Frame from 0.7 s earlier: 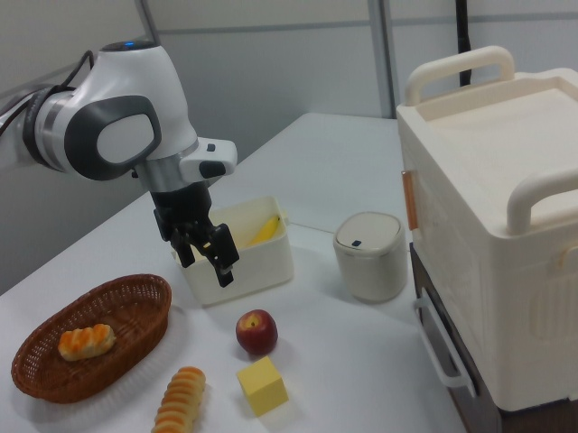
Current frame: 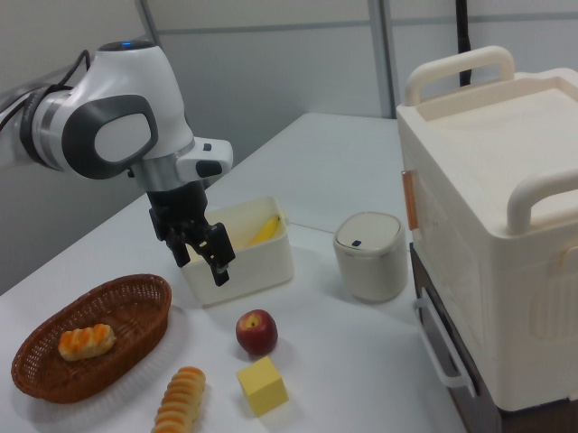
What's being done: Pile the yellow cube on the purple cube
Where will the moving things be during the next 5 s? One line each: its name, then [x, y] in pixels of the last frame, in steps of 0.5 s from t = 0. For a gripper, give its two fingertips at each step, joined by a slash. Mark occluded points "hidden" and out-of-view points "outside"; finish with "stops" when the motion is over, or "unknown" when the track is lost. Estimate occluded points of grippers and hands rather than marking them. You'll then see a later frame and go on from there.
yellow cube: [262, 386] [262, 386] [262, 386] [262, 386] [262, 387] [263, 389] [265, 390] [280, 390] [307, 388] [331, 387] hidden
gripper: [222, 281]/[187, 264] [235, 294]/[200, 275] [255, 314]/[231, 287] [254, 353]/[235, 323] [265, 382]/[245, 353] [270, 395]/[249, 367] [269, 404]/[255, 386] [279, 397]/[263, 382] [311, 392]/[288, 378] [354, 405]/[323, 393] outside

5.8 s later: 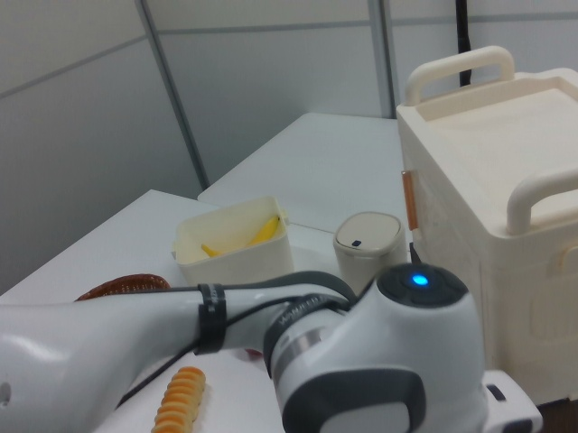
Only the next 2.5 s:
gripper: outside outside outside outside outside outside/[364, 405]

